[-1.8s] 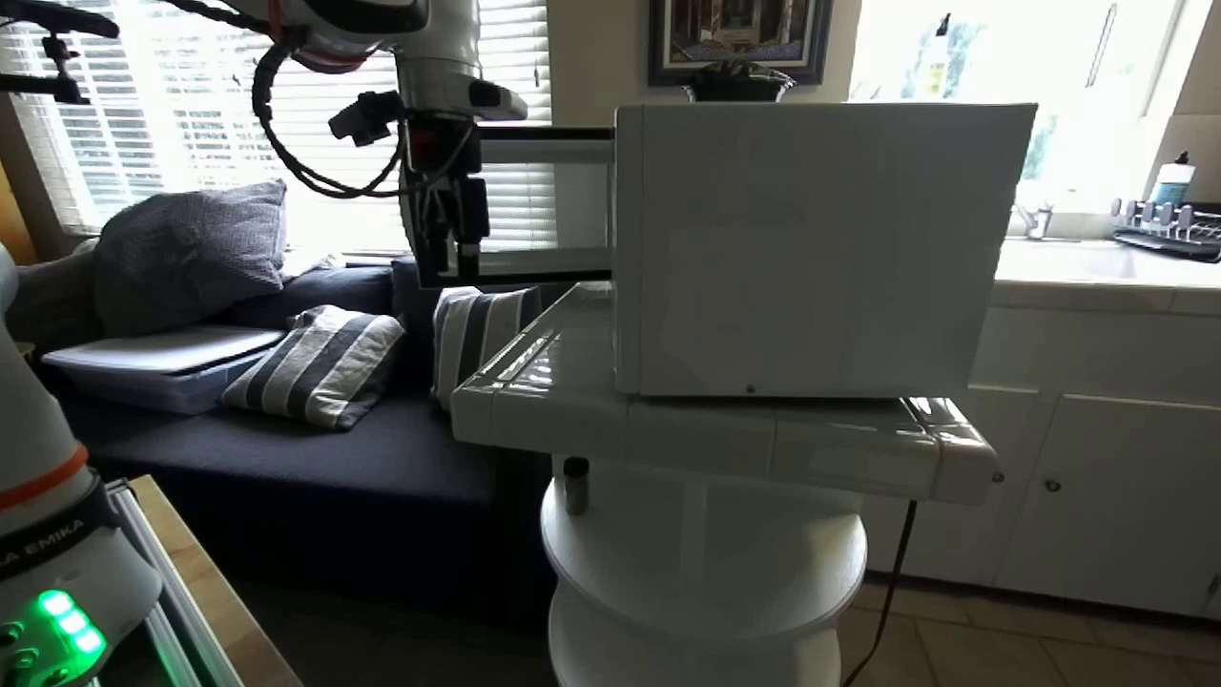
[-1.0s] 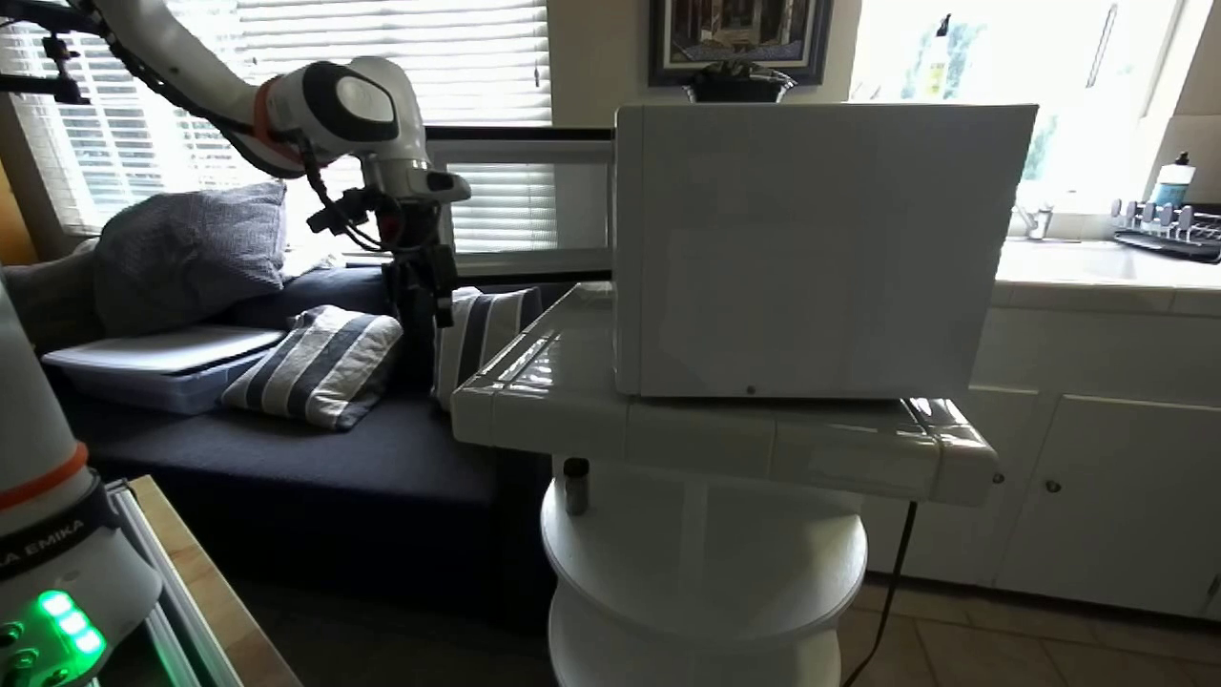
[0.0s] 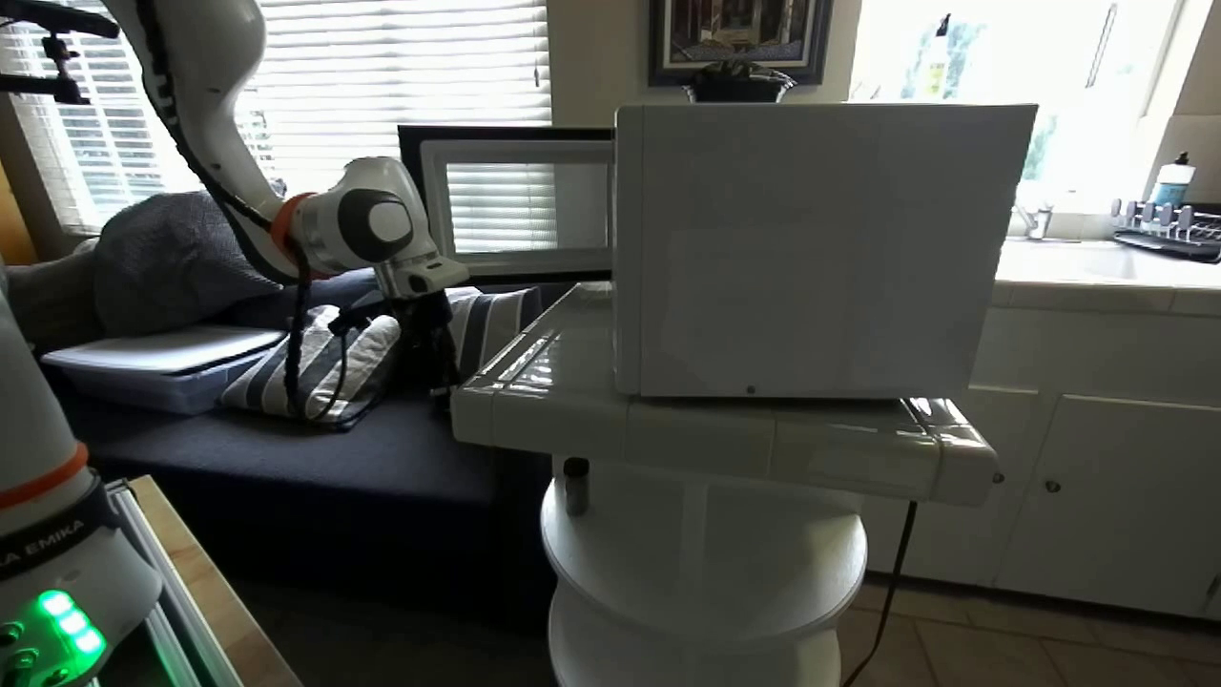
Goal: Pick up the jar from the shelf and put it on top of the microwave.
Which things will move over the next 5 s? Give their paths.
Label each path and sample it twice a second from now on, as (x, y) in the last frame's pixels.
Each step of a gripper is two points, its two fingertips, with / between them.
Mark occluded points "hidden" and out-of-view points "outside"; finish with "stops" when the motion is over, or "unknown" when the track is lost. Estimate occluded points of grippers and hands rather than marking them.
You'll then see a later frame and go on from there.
gripper: (449, 404)/(454, 383) (459, 413)/(474, 393) (461, 412)/(474, 393) (468, 412)/(482, 391) (485, 427)/(504, 404) (500, 464)/(522, 441) (522, 476)/(541, 453) (543, 484)/(560, 461) (565, 483)/(578, 461) (580, 491)/(590, 472) (575, 488)/(580, 477)

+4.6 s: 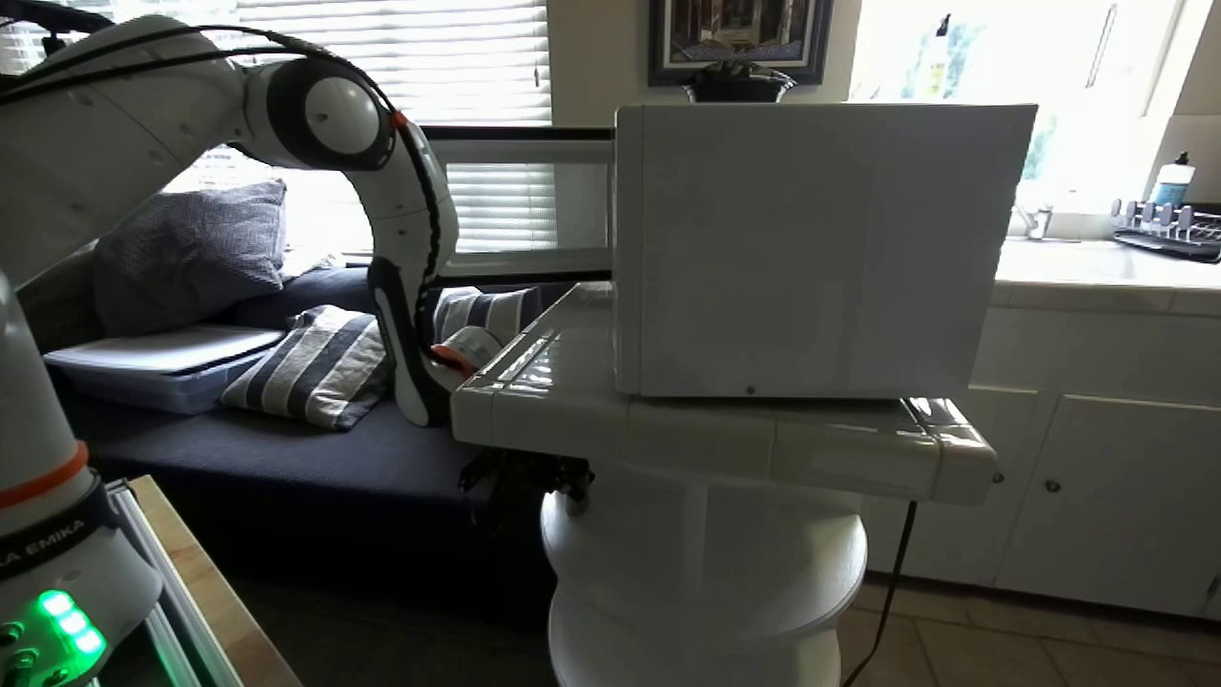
small spice jar with black lid: (576, 485) (553, 481) (488, 479) (447, 446) (433, 378) (443, 280) (448, 227) (455, 205) (458, 177) (486, 64) (549, 7)
gripper: (582, 492)/(591, 476) (567, 486)/(572, 475) (501, 484)/(506, 474) (459, 450)/(466, 441) (446, 380)/(457, 372) (453, 278)/(465, 275) (468, 211)/(478, 216) (467, 212)/(477, 217) (471, 181)/(481, 189) (504, 53)/(513, 72) outside

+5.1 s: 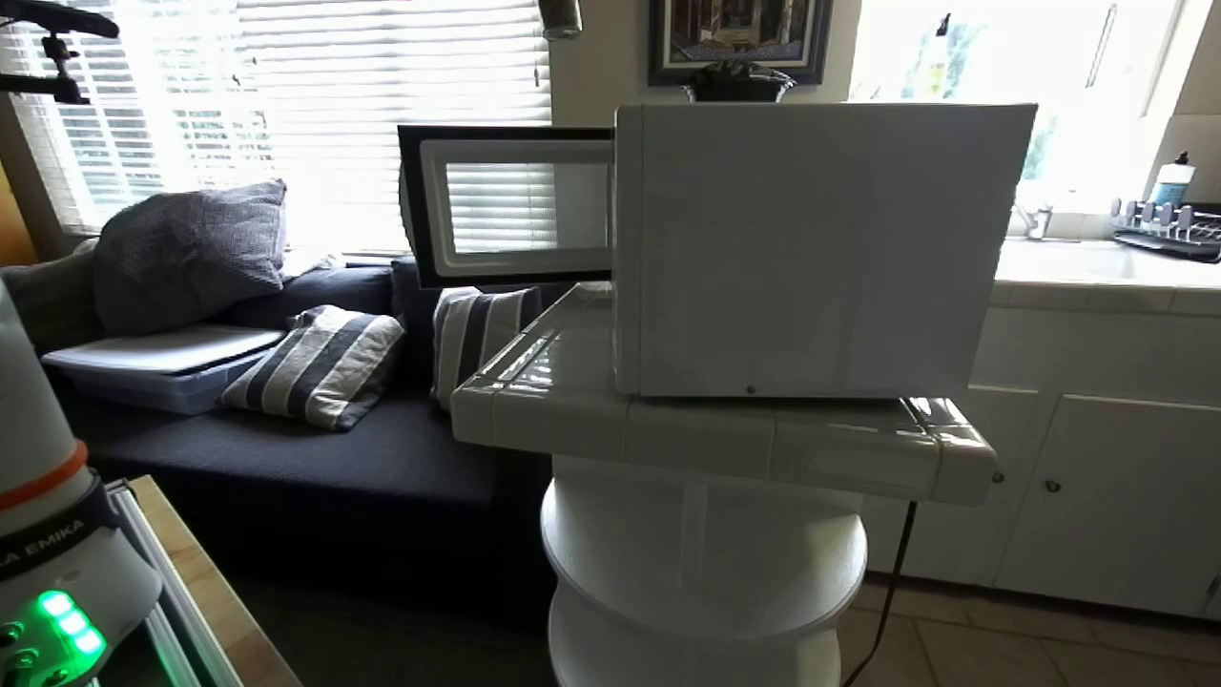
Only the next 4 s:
small spice jar with black lid: (557, 0) (584, 3) (612, 5) (640, 9) (683, 29) (726, 50) (758, 65) stops
gripper: outside (631, 9)/(625, 24) (633, 10)/(628, 25) (665, 6)/(659, 19) (726, 23)/(718, 34) (769, 54)/(760, 63) (782, 66)/(771, 77) (761, 43)/(745, 74) (682, 9)/(659, 49)

